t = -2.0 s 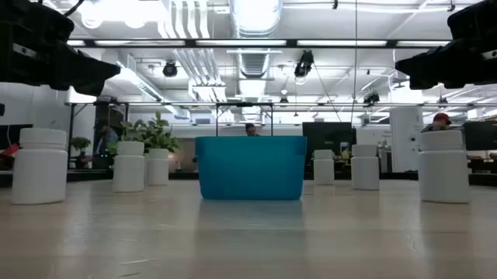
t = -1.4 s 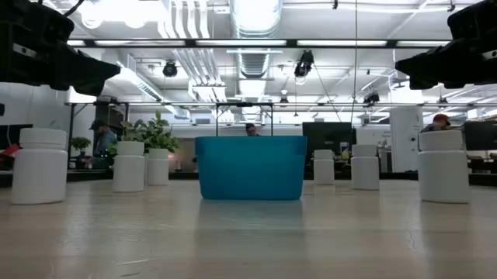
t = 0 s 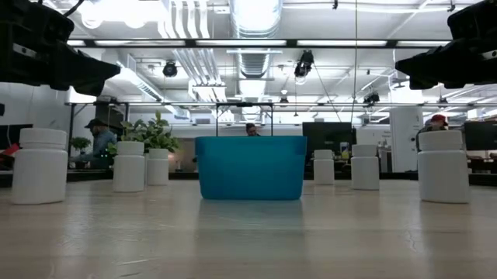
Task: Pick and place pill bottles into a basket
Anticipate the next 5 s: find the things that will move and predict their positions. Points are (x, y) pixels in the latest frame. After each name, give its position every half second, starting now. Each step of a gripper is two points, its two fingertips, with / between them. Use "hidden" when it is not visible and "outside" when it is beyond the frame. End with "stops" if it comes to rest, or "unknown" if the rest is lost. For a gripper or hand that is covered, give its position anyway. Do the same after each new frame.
robot's left gripper: (114, 75)/(114, 75) (114, 75)/(114, 75) (114, 75)/(114, 75) (114, 75)/(114, 75) (116, 36)/(116, 36) outside outside outside outside outside outside
robot's right gripper: (396, 66)/(396, 66) (395, 67)/(395, 67) (395, 65)/(395, 65) (394, 57)/(394, 57) (403, 3)/(403, 3) outside outside outside outside outside outside

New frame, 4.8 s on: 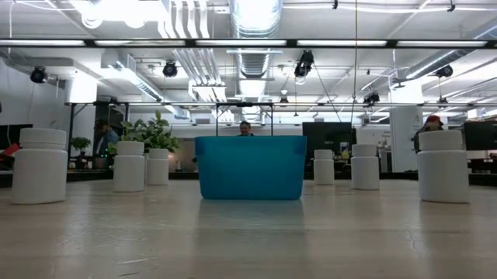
white pill bottle: (443, 167) (443, 167) (443, 167) (443, 167) (443, 167) (443, 167) (443, 167) (445, 165) (448, 163) (429, 139) (395, 102)
robot's right gripper: outside outside (407, 7)/(399, 17) (430, 6)/(398, 39) (463, 55)/(416, 84) (456, 95)/(411, 115) (454, 124)/(408, 136) (447, 138)/(404, 145) (478, 182)/(436, 185) (461, 168)/(431, 173) (402, 115)/(384, 124)

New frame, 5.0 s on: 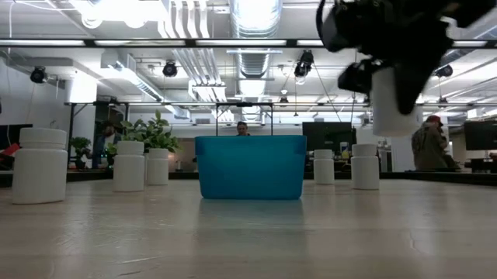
white pill bottle: (395, 102) (335, 81) (289, 99) (267, 128) (270, 137) (275, 145) (280, 151) (279, 153) hidden hidden hidden
robot's right gripper: (402, 115)/(384, 124) (339, 93)/(332, 100) (291, 112)/(287, 116) (269, 138)/(265, 139) (269, 149)/(266, 150) (276, 151)/(272, 152) (285, 159)/(280, 160) stops

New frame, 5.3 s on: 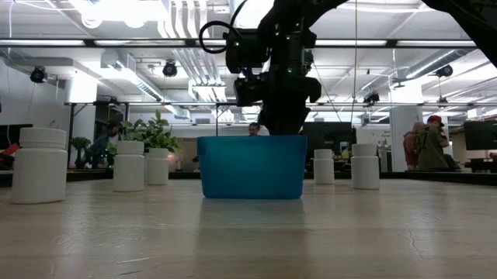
robot's right gripper: (283, 155)/(277, 158) (273, 140)/(268, 144) (284, 115)/(281, 123) (295, 90)/(295, 100) (324, 97)/(322, 107) (355, 102)/(345, 111) (359, 120)/(349, 127) (357, 135)/(347, 140) (362, 147)/(352, 151) (365, 162)/(354, 164) (363, 161)/(357, 163)

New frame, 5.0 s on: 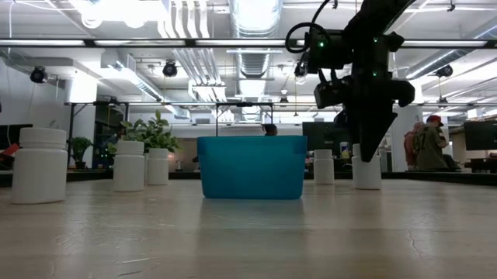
white pill bottle: (367, 167) (348, 135) (302, 88) (290, 89) (279, 104) (270, 128) hidden hidden hidden hidden hidden
robot's right gripper: (363, 161)/(357, 163) (336, 123)/(331, 127) (294, 80)/(293, 86) (280, 77)/(278, 83) (269, 89)/(268, 94) (262, 119)/(260, 122) (259, 142)/(257, 144) (261, 143)/(259, 144) (271, 145)/(270, 146) stops

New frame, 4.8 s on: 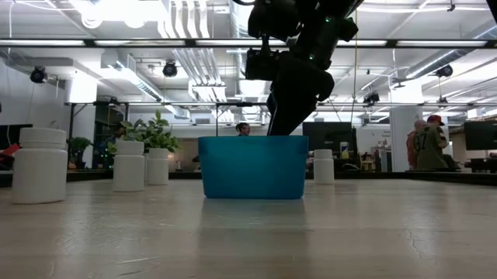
robot's right gripper: (270, 147)/(267, 148) (262, 134)/(259, 135) (259, 108)/(261, 112) (264, 85)/(268, 90) (273, 76)/(278, 80) (304, 94)/(310, 97) (296, 89)/(302, 94) (289, 84)/(294, 89) (289, 85)/(295, 91) (293, 92)/(297, 98) (303, 104)/(305, 110)

